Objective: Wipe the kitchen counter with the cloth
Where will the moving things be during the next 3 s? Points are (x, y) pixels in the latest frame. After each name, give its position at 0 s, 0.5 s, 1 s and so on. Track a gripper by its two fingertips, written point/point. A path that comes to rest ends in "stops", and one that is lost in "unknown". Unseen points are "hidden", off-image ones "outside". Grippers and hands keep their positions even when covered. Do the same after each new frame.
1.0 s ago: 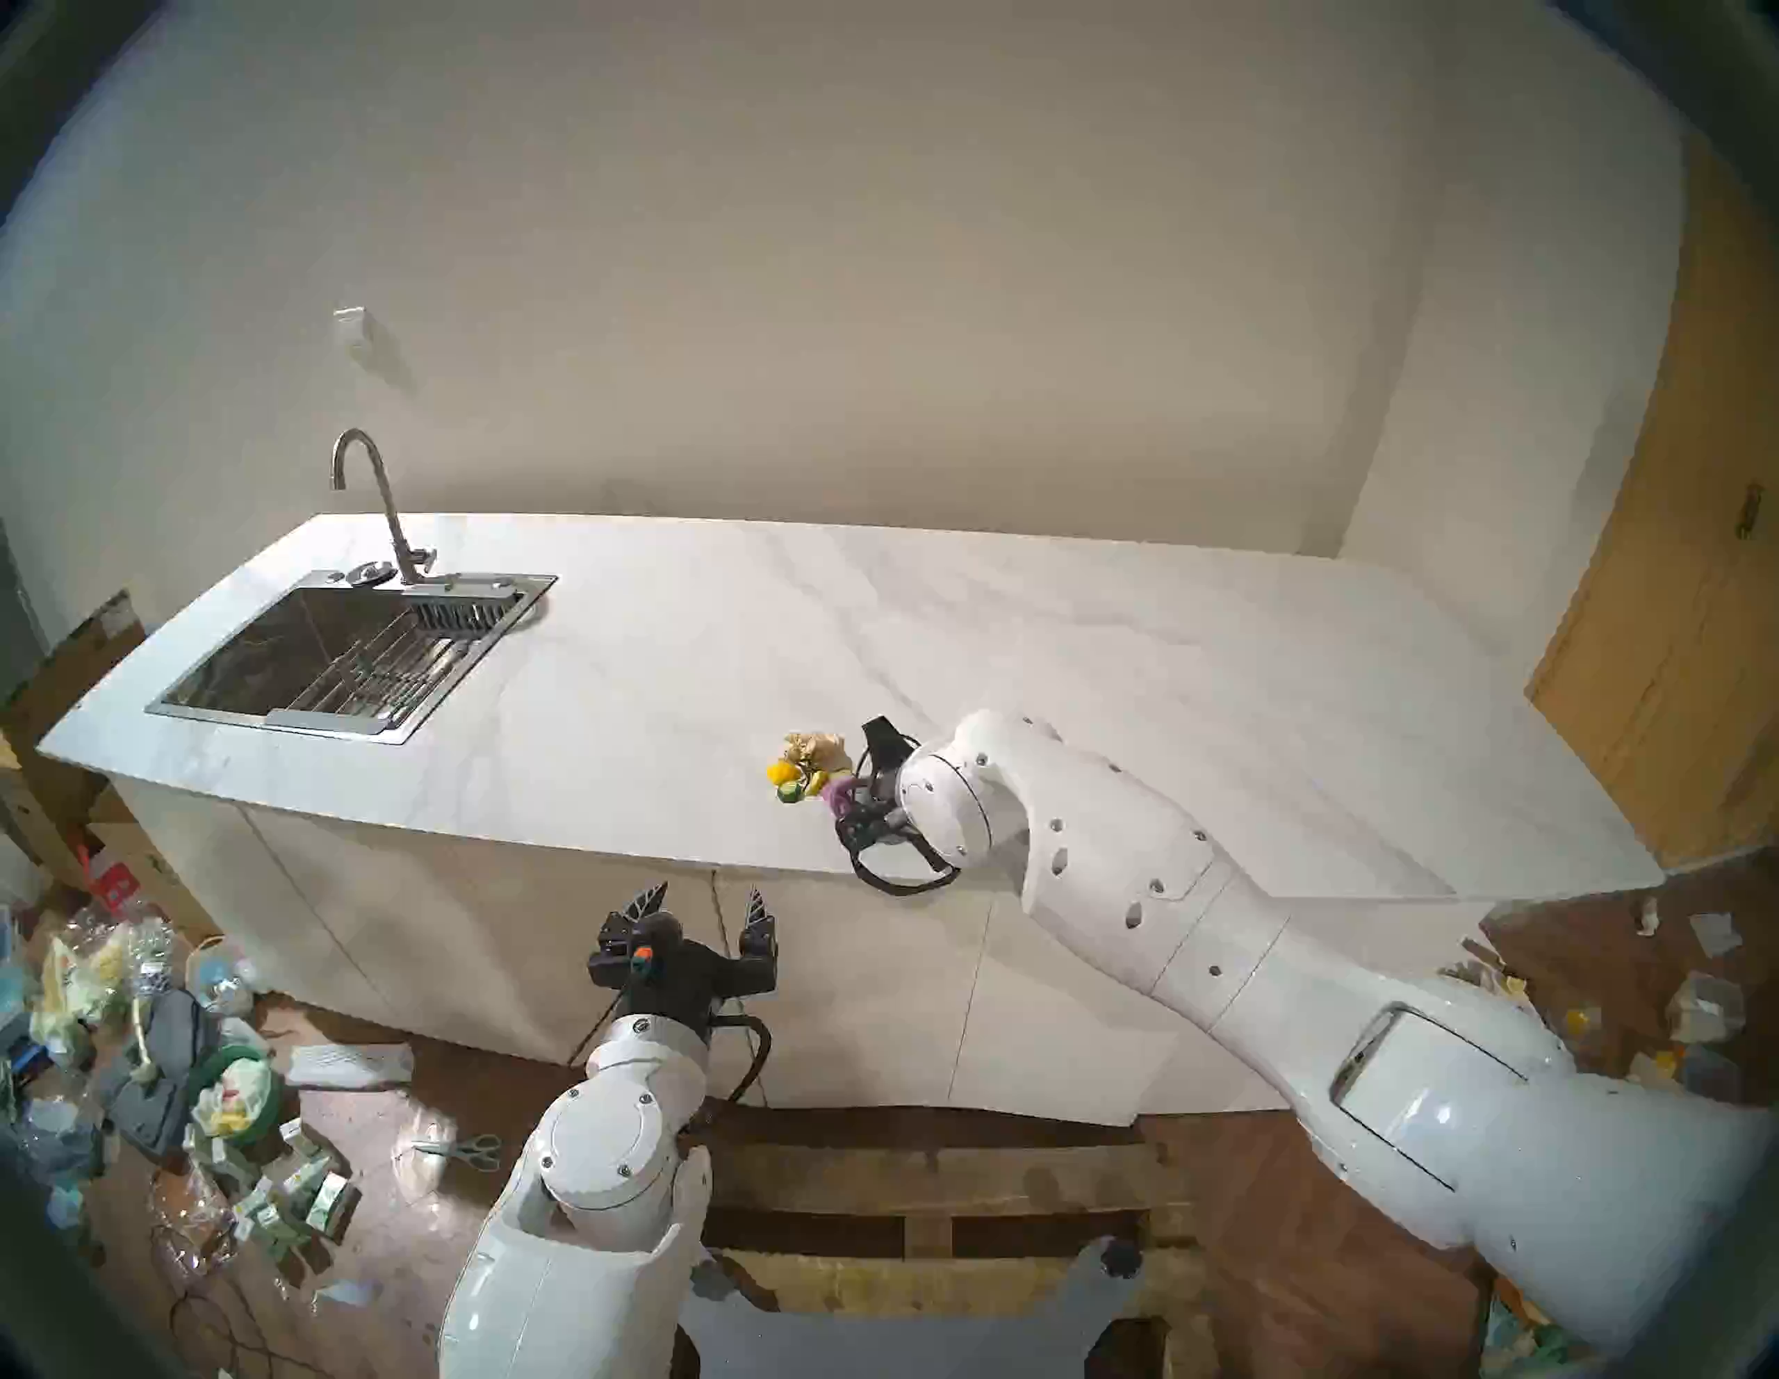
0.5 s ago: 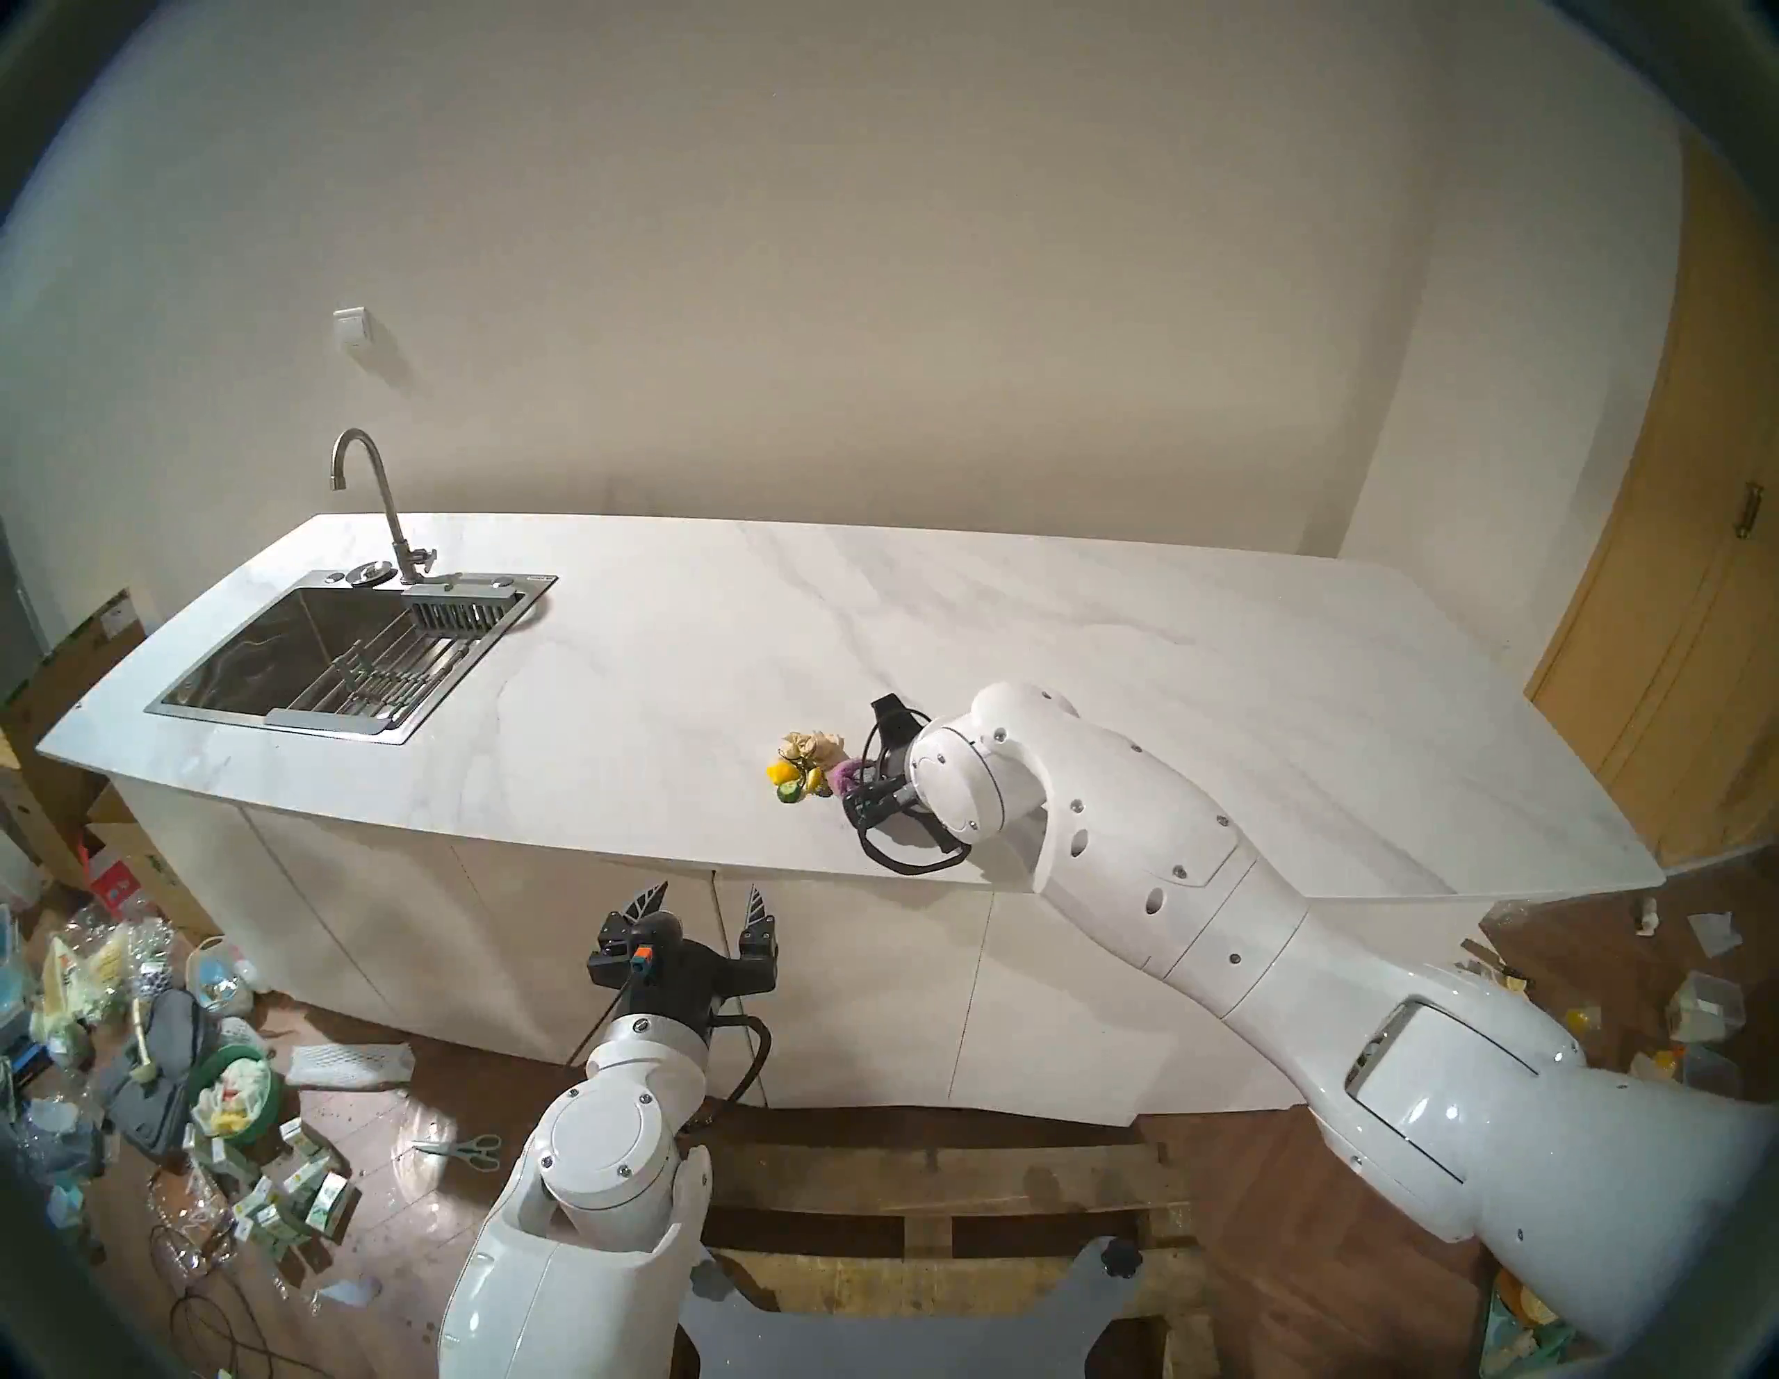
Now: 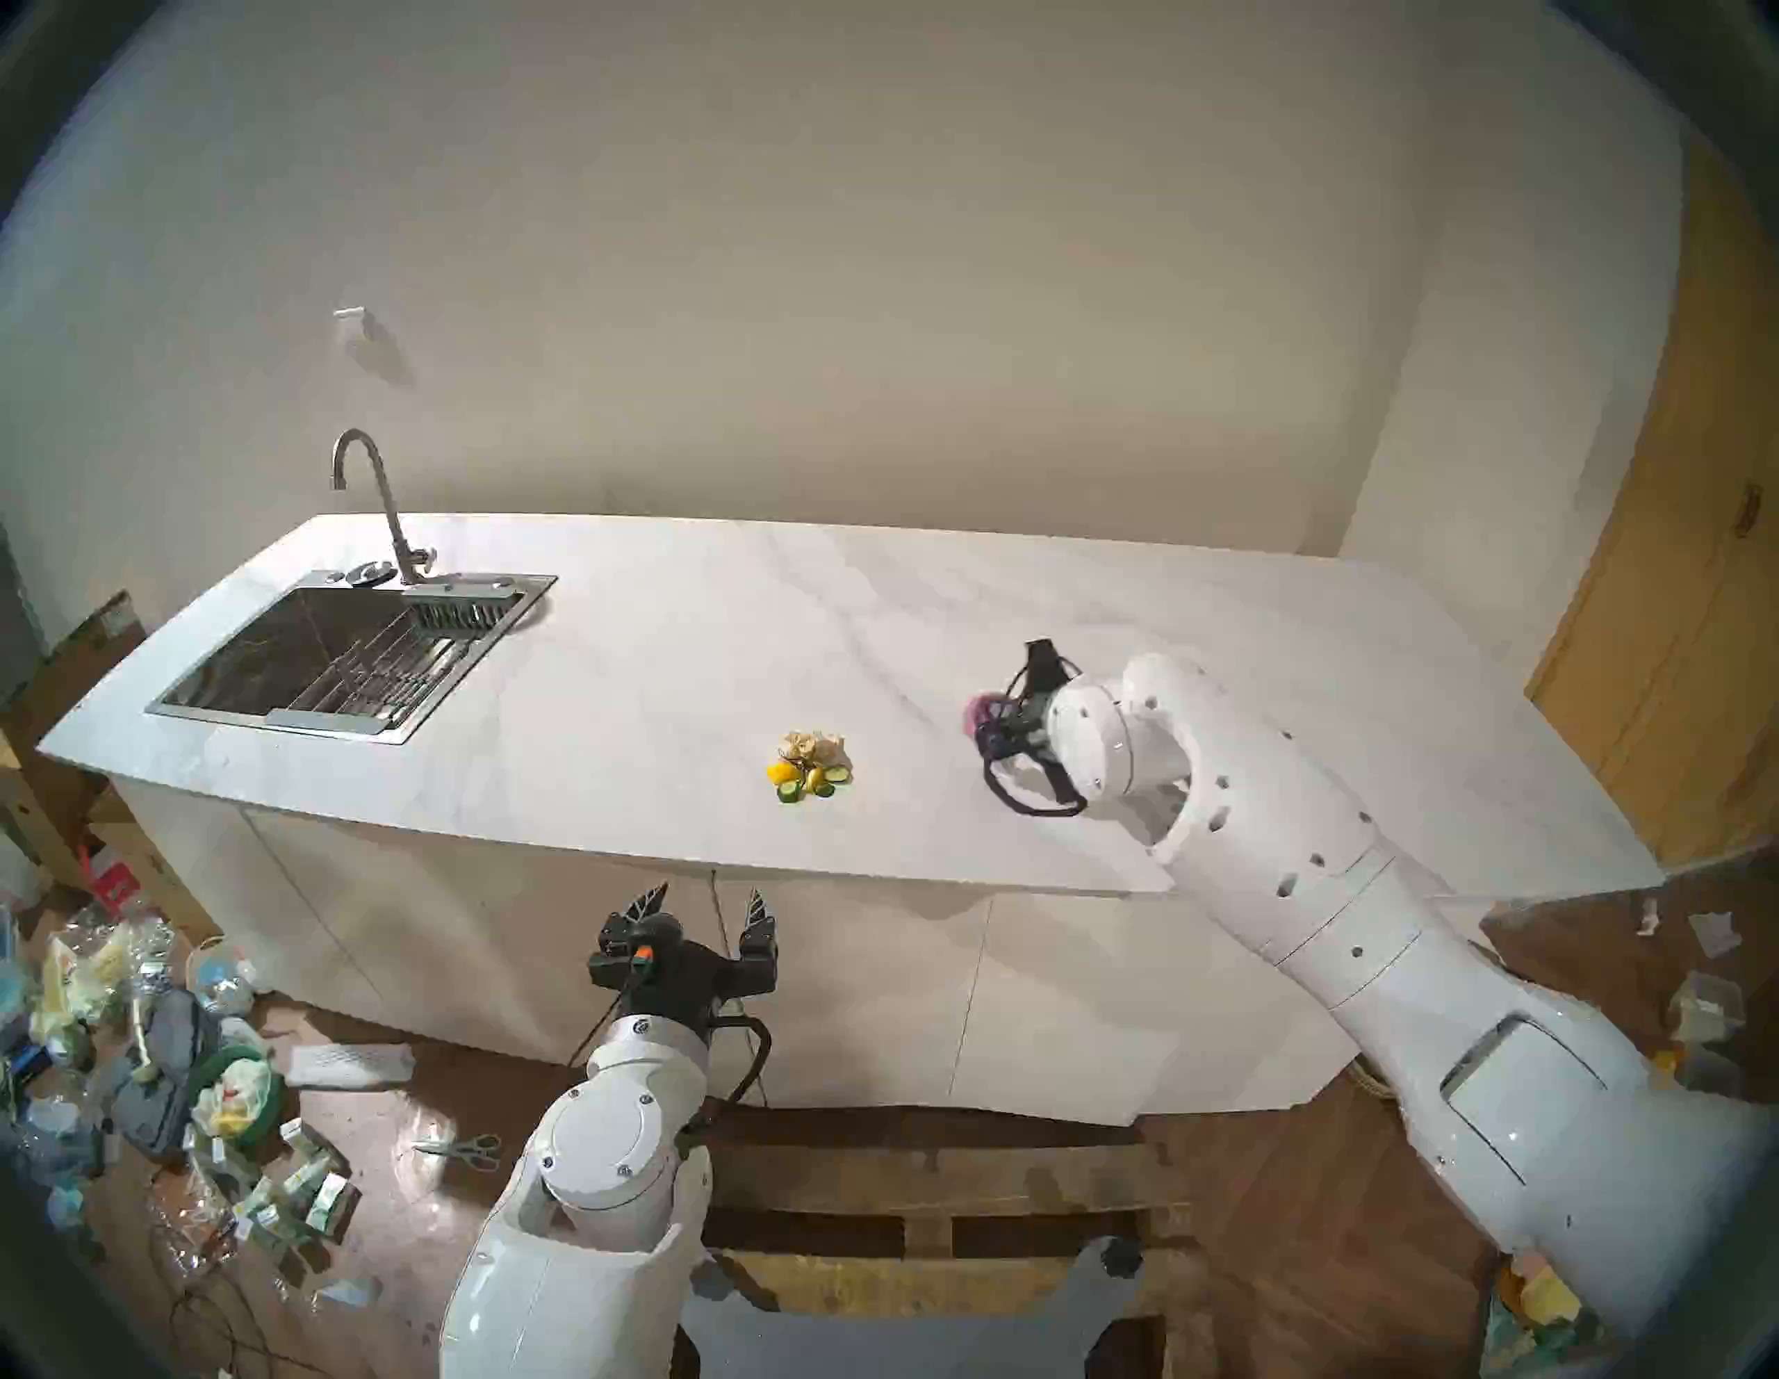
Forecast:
purple cloth: (1004, 728) (1107, 728) (1131, 737) (1119, 766) (1117, 781) stops
robot's right gripper: (999, 734)/(1000, 737) (1142, 697)/(1141, 700) (1147, 751)/(1145, 754) (1126, 734)/(1096, 801) (1218, 710)/(1183, 779) (1266, 701)/(1201, 744) (1368, 666)/(1287, 683)

